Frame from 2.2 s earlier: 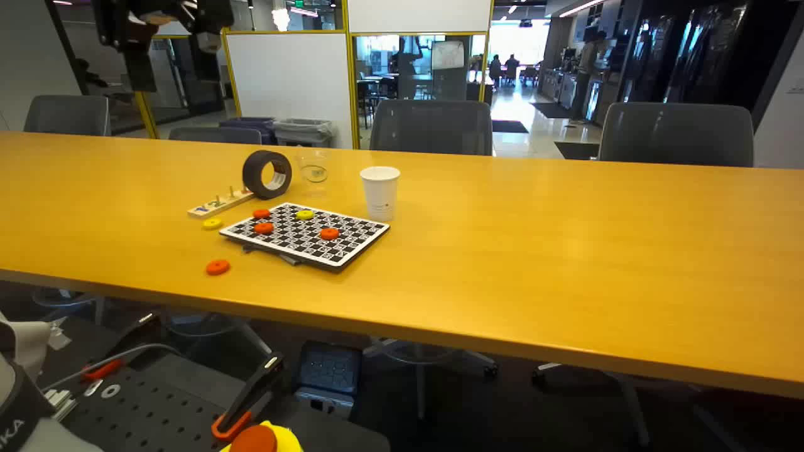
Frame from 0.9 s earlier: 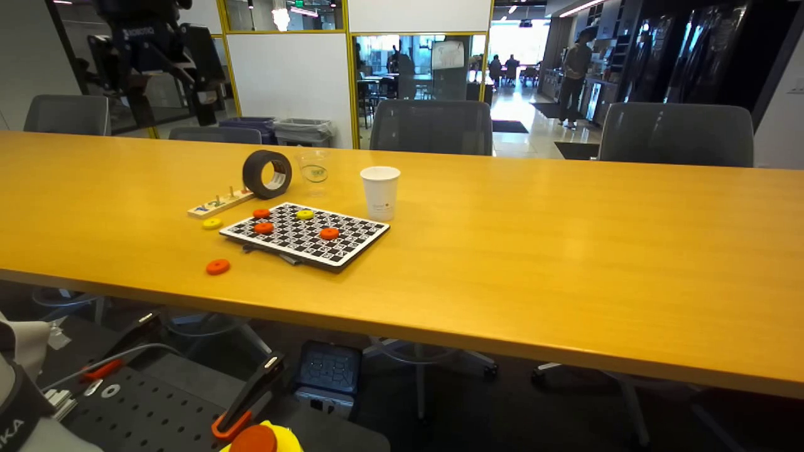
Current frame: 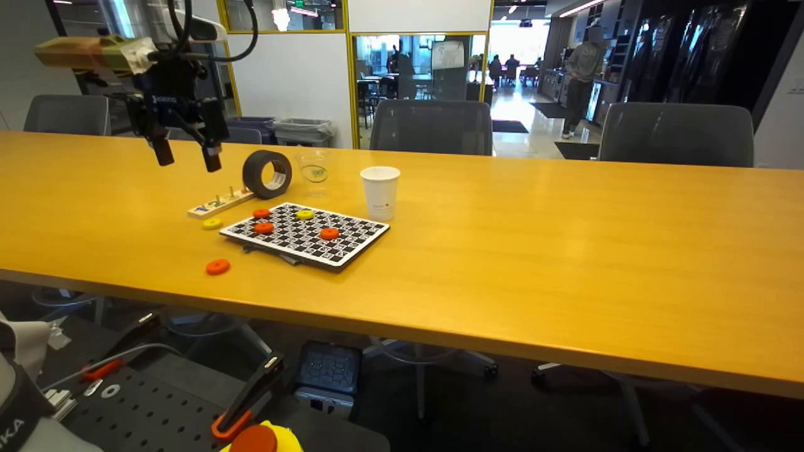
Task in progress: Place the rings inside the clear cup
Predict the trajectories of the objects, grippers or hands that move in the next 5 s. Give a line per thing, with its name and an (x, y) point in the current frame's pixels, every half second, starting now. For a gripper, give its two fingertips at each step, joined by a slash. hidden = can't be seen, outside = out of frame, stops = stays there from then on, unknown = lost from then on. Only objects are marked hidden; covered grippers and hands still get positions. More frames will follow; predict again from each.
orange-red ring: (217, 267) (217, 267) (217, 267) (217, 267) (217, 267) (217, 267) (219, 267) (229, 241) (244, 197) (262, 153) (284, 136)
gripper: (215, 170)/(171, 165) (226, 211)/(186, 204) (226, 243)/(188, 232) (229, 260)/(194, 247) (232, 269)/(198, 255) (231, 274)/(204, 261) (230, 272)/(215, 264) (243, 250)/(228, 245) (248, 182)/(233, 180) (268, 135)/(253, 133) (295, 135)/(281, 134)

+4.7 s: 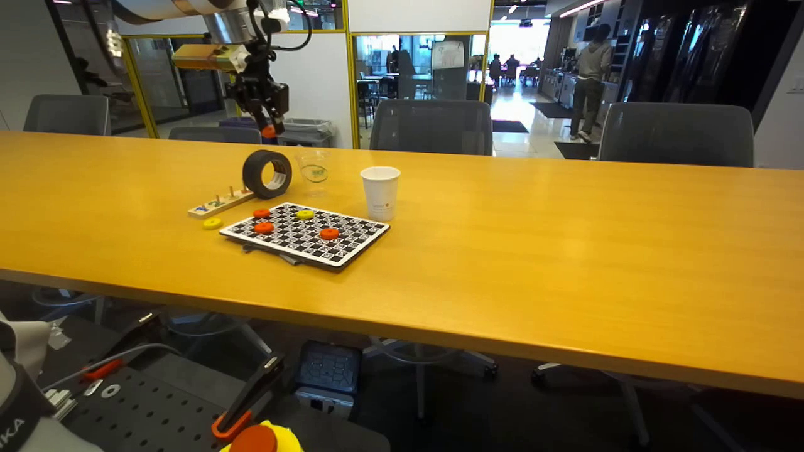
orange-red ring: (270, 132) (296, 139) (308, 144) (318, 187) stops
gripper: (280, 133)/(266, 131) (307, 140)/(293, 140) (318, 146)/(305, 146) (322, 145)/(305, 145) (323, 139)/(294, 138) (293, 139)/(261, 140) (251, 166)/(213, 168) (227, 199)/(181, 207) (219, 199)/(175, 214) (217, 205)/(176, 221) (222, 208)/(183, 224)

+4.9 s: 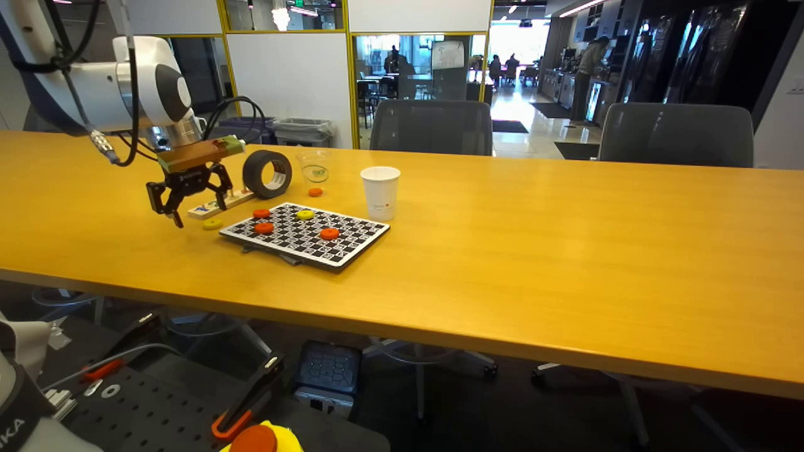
yellow ring: (212, 225) (212, 225) (212, 225) (213, 225) (215, 224) (218, 224) (236, 203) (283, 165) (332, 152) (359, 154) hidden
gripper: (221, 209)/(182, 225) (226, 209)/(189, 225) (231, 212)/(194, 227) (233, 213)/(196, 228) (229, 219)/(203, 230) (225, 219)/(209, 226) (244, 202)/(226, 208) (289, 160)/(272, 166) (345, 150)/(328, 156) (372, 158)/(355, 162) (385, 164)/(368, 167)

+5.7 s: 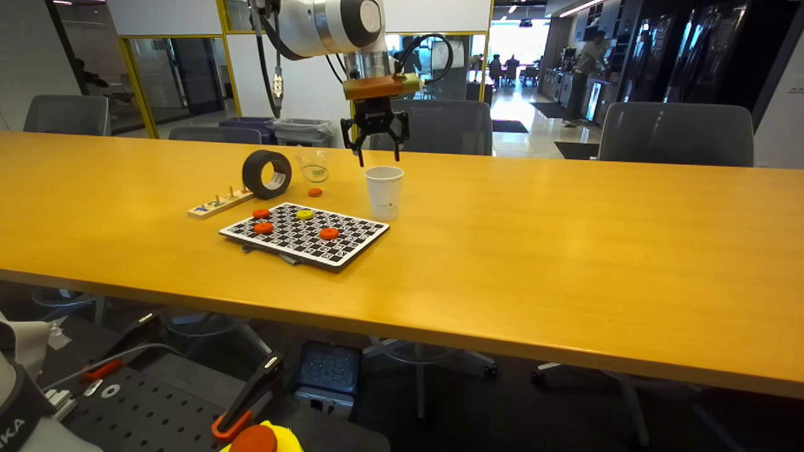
yellow ring: (305, 215) (305, 215) (305, 215) (305, 215) (305, 215) (305, 215) (306, 215) (307, 214) (319, 193) (343, 162) hidden
gripper: (396, 161)/(364, 167) (372, 164)/(333, 166) (306, 176)/(271, 171) (300, 192)/(272, 183) (315, 210)/(291, 200) (320, 215)/(296, 205) (320, 217)/(299, 208) (315, 218)/(304, 214) (325, 200)/(314, 197) (353, 156)/(341, 153) (372, 158)/(360, 156)

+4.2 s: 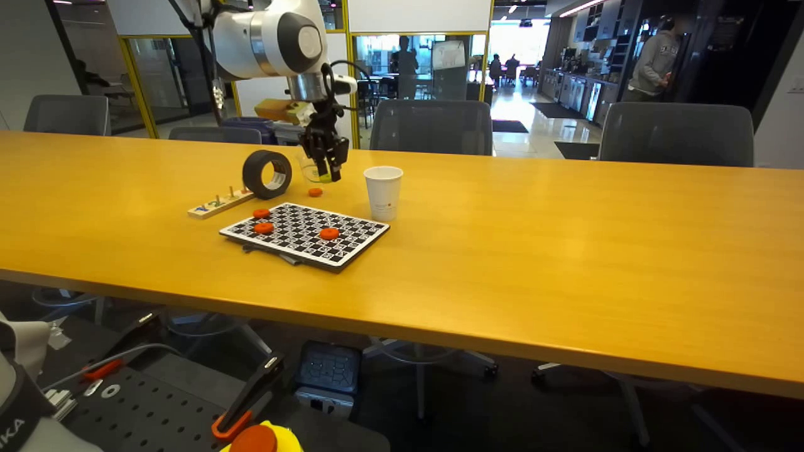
yellow ring: (328, 177) (353, 152) hidden hidden hidden hidden hidden hidden hidden hidden hidden
gripper: (337, 180)/(325, 177) (361, 153)/(349, 150) (379, 163)/(367, 161) (388, 169)/(376, 167) (392, 171)/(370, 167) (361, 164)/(337, 160) (307, 188)/(286, 182) (311, 218)/(291, 206) (333, 237)/(312, 224) (340, 241)/(318, 227) (340, 237)/(319, 223)

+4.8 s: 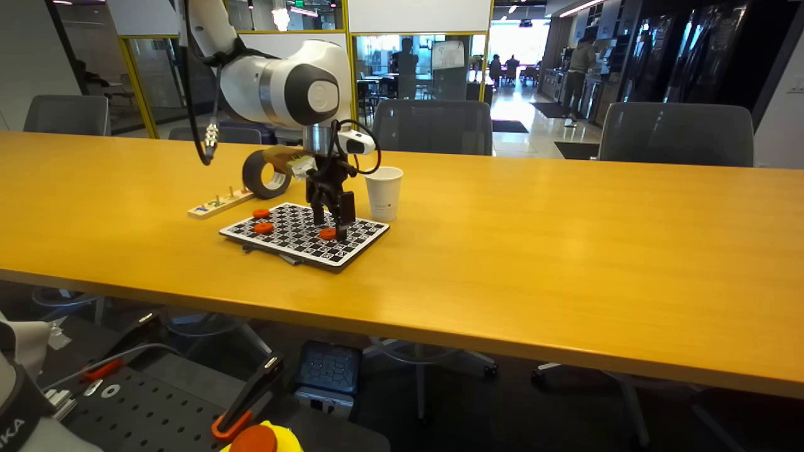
orange-red ring: (329, 234) (329, 234) (329, 234) (329, 234) (329, 234) (329, 234) (330, 234) (331, 217) (314, 172) (304, 146) (312, 153)
gripper: (341, 240)/(319, 226) (337, 234)/(316, 220) (333, 237)/(312, 223) (333, 237)/(312, 223) (335, 237)/(313, 223) (335, 240)/(314, 227) (331, 241)/(322, 234) (332, 225)/(322, 220) (316, 175)/(304, 172) (309, 150)/(297, 148) (317, 152)/(305, 151)

